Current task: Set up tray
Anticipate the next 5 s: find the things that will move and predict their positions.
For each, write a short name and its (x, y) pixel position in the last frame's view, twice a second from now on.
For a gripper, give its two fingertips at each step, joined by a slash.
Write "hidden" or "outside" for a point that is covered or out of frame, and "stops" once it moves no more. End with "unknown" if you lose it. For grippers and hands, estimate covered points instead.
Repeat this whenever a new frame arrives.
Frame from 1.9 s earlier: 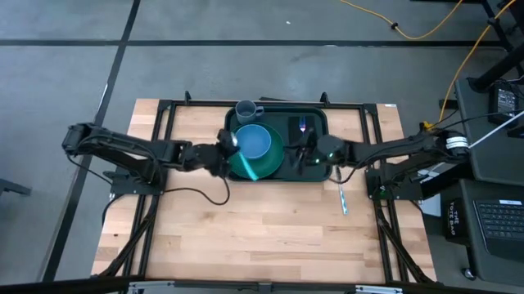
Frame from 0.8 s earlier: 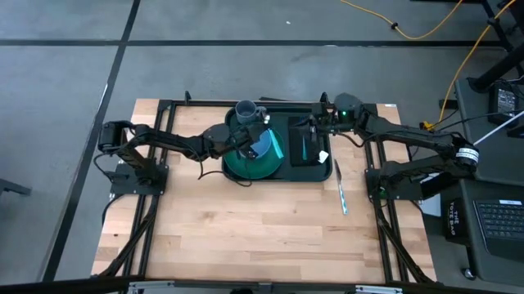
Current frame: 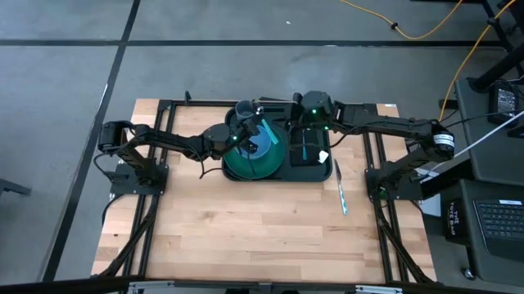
robot's right gripper: (273, 122)/(273, 120) (273, 125)/(275, 118) (263, 124)/(266, 115) (260, 121)/(265, 112) (260, 120)/(264, 112) (259, 121)/(264, 113) (257, 120)/(261, 113) (258, 119)/(261, 115) (259, 118)/(260, 116) (257, 121)/(260, 116) (256, 121)/(258, 117)

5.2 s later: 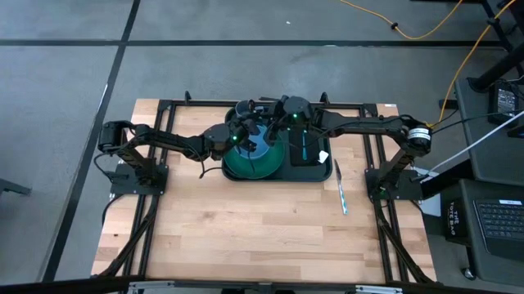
spoon with teal handle: (266, 124) (266, 124) (266, 125) (267, 123) (268, 122) (269, 123) (277, 128) (288, 129) (296, 126) (296, 130) (295, 133)
robot's left gripper: (259, 112)/(259, 112) (260, 112)/(259, 112) (261, 114)/(259, 115) (258, 114)/(256, 115) (257, 122)/(254, 123) (254, 143)/(254, 145) (239, 159)/(239, 159) (224, 158)/(224, 158) (220, 154)/(220, 155) stops
robot's right gripper: (257, 122)/(258, 119) (256, 121)/(257, 119) (257, 122)/(258, 120) (257, 122)/(258, 120) (259, 119)/(260, 117) (260, 123)/(261, 121) (270, 123)/(271, 121) (280, 125)/(281, 123) (293, 119)/(295, 117) (290, 127)/(292, 126) (292, 129)/(294, 128)

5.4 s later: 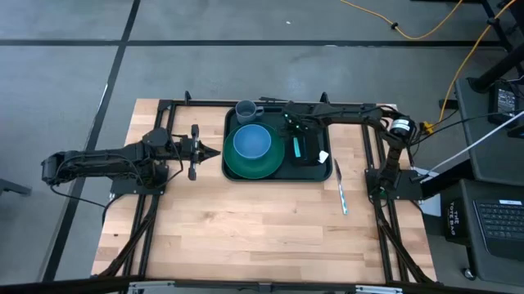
robot's right gripper: (292, 134)/(295, 134) (292, 134)/(295, 134) (293, 134)/(295, 134) (292, 135)/(294, 135) (292, 136)/(294, 136) (294, 137)/(296, 137) (294, 137)/(296, 137) (293, 137)/(296, 137) (293, 136)/(297, 136) (294, 135)/(297, 135) (306, 126)/(309, 125)

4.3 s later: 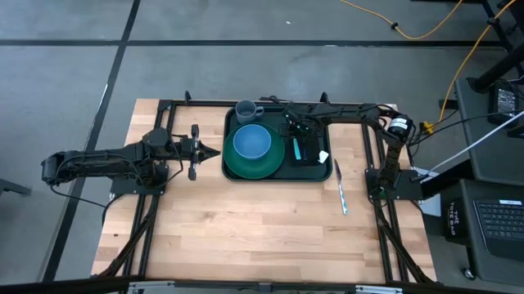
robot's left gripper: (220, 153)/(220, 153) (220, 153)/(220, 153) (220, 152)/(220, 152) (216, 148)/(216, 149) (209, 144)/(209, 144) stops
robot's right gripper: (293, 135)/(297, 136) (301, 129)/(305, 129) (311, 126)/(313, 125) (315, 139)/(315, 138) (319, 138)/(320, 137) (327, 149)/(328, 149) (335, 169)/(336, 168) (339, 180)/(340, 179) (342, 190)/(343, 189) (342, 192)/(347, 190) (339, 188)/(346, 186)

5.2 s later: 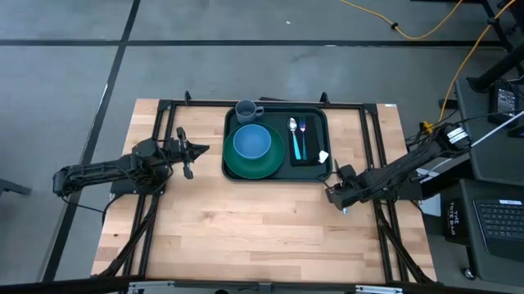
knife with light blue handle: (341, 187) (341, 187) (342, 186) (344, 186) (346, 184) (340, 179) (332, 171) (330, 167) (318, 149) (317, 140) (315, 131)
robot's right gripper: (337, 190)/(344, 188) (338, 188)/(345, 186) (341, 188)/(345, 187) (344, 187)/(345, 187) (346, 184)/(347, 184) (338, 181)/(339, 181) (334, 173)/(335, 173) (329, 163)/(330, 162) (317, 150)/(317, 149) (313, 132)/(314, 132) (318, 128)/(319, 128)

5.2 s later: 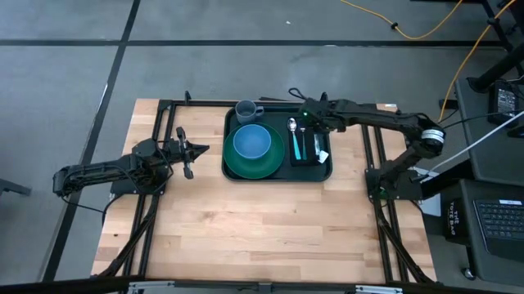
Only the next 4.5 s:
knife with light blue handle: (314, 127) (311, 130) (309, 132) (310, 134) stops
robot's right gripper: (314, 129)/(316, 129) (310, 133)/(311, 133) (309, 134)/(310, 134) (309, 136)/(310, 136) stops

